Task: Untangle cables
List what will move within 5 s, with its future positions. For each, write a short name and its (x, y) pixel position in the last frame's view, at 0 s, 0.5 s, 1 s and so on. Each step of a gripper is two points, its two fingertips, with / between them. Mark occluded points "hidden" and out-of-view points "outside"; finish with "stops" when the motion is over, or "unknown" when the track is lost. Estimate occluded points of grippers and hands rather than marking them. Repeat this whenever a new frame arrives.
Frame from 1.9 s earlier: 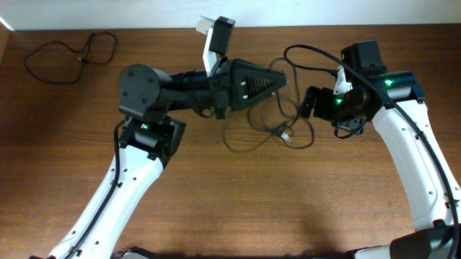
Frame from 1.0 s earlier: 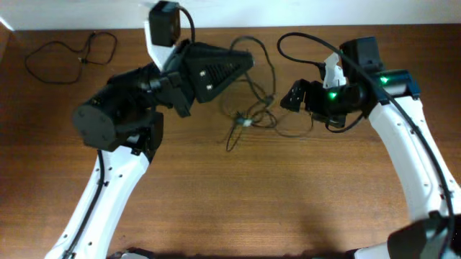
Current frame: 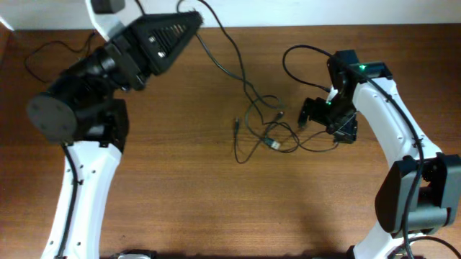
black cable with silver plug: (241, 81) (193, 83) (189, 105) (215, 105) (209, 103) (207, 99) (207, 99) (206, 99) (217, 103) (230, 129) (231, 126)
thin black cable: (279, 141) (287, 145) (260, 165) (259, 165) (259, 165) (259, 165) (259, 164) (259, 163) (273, 140) (287, 130) (279, 125)
robot's left gripper: (195, 16)/(195, 16) (134, 29)/(134, 29) (152, 52)/(152, 52) (173, 52)/(173, 52) (168, 51)/(168, 51) (162, 44)/(162, 44) (162, 44)/(162, 44) (163, 47)/(163, 47) (162, 54)/(166, 50) (163, 63)/(174, 52) (222, 96)/(234, 110)
robot's right gripper: (303, 126)/(335, 140) (336, 129)/(369, 146) (311, 118)/(339, 133) (248, 128)/(275, 126) (227, 140)/(254, 129) (240, 147)/(261, 138) (247, 147)/(256, 144) (253, 143)/(253, 143) (261, 93)/(261, 93) (276, 80)/(276, 80) (287, 69)/(287, 69)

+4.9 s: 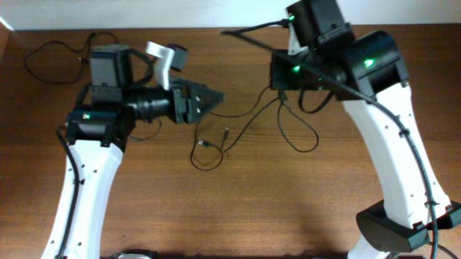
black cable with silver plug: (230, 127) (232, 125) (233, 125) (246, 118) (299, 82) (317, 80) (332, 80) (328, 80) (306, 81) (275, 86) (268, 87)
thin black cable: (278, 125) (282, 125) (279, 127) (281, 126) (299, 121) (287, 138) (273, 157) (268, 163) (267, 161) stops
robot's left gripper: (209, 91)/(223, 98) (253, 106)/(263, 133) (256, 104)/(260, 113) (255, 127)/(255, 127) (253, 130)/(253, 130) (254, 132)/(254, 132) (224, 108)/(252, 129) (237, 105)/(263, 127) (280, 84)/(299, 122) (281, 49)/(310, 79) (287, 53)/(288, 54)
robot's right gripper: (280, 72)/(280, 72) (280, 73)/(281, 73) (272, 79)/(273, 79) (286, 54)/(286, 54) outside outside outside outside outside outside outside

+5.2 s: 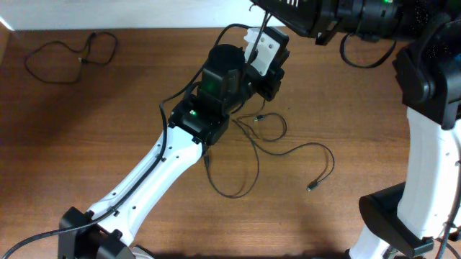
black cable with silver plug: (265, 88) (252, 86) (197, 54) (133, 89) (73, 134) (73, 147) (87, 146) (92, 148) (89, 148) (96, 146) (103, 145)
robot's left gripper: (287, 54)/(287, 54) (273, 63)/(273, 63) outside (68, 17)/(68, 17) (3, 92)/(36, 70) (65, 129)/(92, 109) (88, 162)/(106, 133) (131, 115)/(114, 82) (87, 177)/(98, 144) (51, 172)/(71, 143) (120, 127)/(132, 96)
robot's right gripper: outside outside/(328, 0) (348, 26)/(377, 45) (344, 35)/(373, 53) (340, 40)/(369, 60) (340, 40)/(369, 60) (340, 40)/(369, 60) (340, 40)/(369, 60) (328, 41)/(357, 58) (324, 39)/(354, 55) (324, 41)/(353, 57)

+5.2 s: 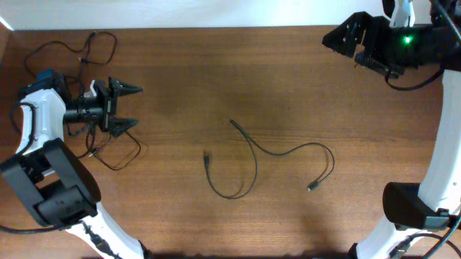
black cable with silver plug: (105, 145) (107, 142) (108, 141) (109, 140) (109, 140) (109, 140) (109, 140) (107, 140) (105, 140) (106, 123) (108, 100)
robot's left gripper: (139, 119)/(142, 89) (142, 86)/(130, 63) (117, 76)/(99, 49) (144, 84)/(140, 58) (89, 100)/(116, 77) (83, 119)/(107, 99) (97, 123)/(113, 109) (95, 119)/(108, 109) (105, 118)/(106, 117) (78, 64)/(78, 64) (86, 5)/(86, 5)
robot's right gripper: (324, 41)/(353, 58) (324, 42)/(353, 58) (324, 39)/(354, 55) (324, 39)/(354, 55) (325, 39)/(356, 55) (302, 46)/(334, 59) stops

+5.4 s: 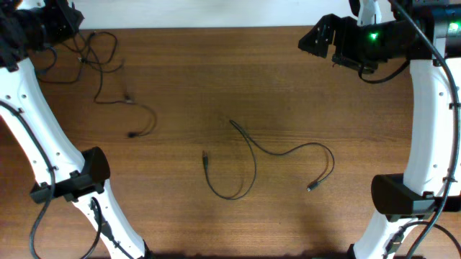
black cable with silver plug: (109, 83) (138, 72) (130, 89) (107, 109) (81, 114) (76, 115) (72, 117) (65, 117) (65, 117) (65, 117) (67, 120)
robot's left gripper: (83, 16)/(83, 16) (114, 13)/(114, 13) (96, 54)/(96, 54) (59, 97)/(59, 96) (24, 99)/(24, 99) outside/(23, 97) (8, 116)/(31, 94) outside/(4, 67) (65, 83)/(92, 62) (80, 94)/(96, 86) (90, 93)/(90, 93)

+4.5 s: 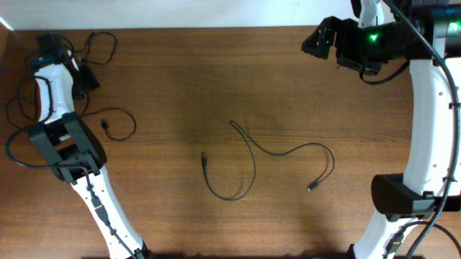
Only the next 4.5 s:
black cable with silver plug: (65, 117) (67, 120) (70, 123) (71, 125) (71, 127) (70, 132) (67, 133) (62, 131) (62, 127) (71, 124)
robot's left gripper: (80, 94)/(96, 86) (90, 93)/(90, 93) (91, 104)/(95, 102) (81, 93)/(109, 77) (98, 115)/(126, 99) (116, 126)/(133, 117) (111, 122)/(116, 120) (94, 121)/(102, 118) (74, 113)/(103, 101) (23, 136)/(48, 109)
robot's right gripper: (303, 47)/(336, 60) (304, 47)/(337, 60) (304, 47)/(337, 60) (300, 49)/(334, 60) (294, 51)/(328, 61) (294, 51)/(328, 61) (294, 50)/(328, 61) (294, 51)/(328, 61) (295, 51)/(329, 61) (295, 55)/(328, 65)

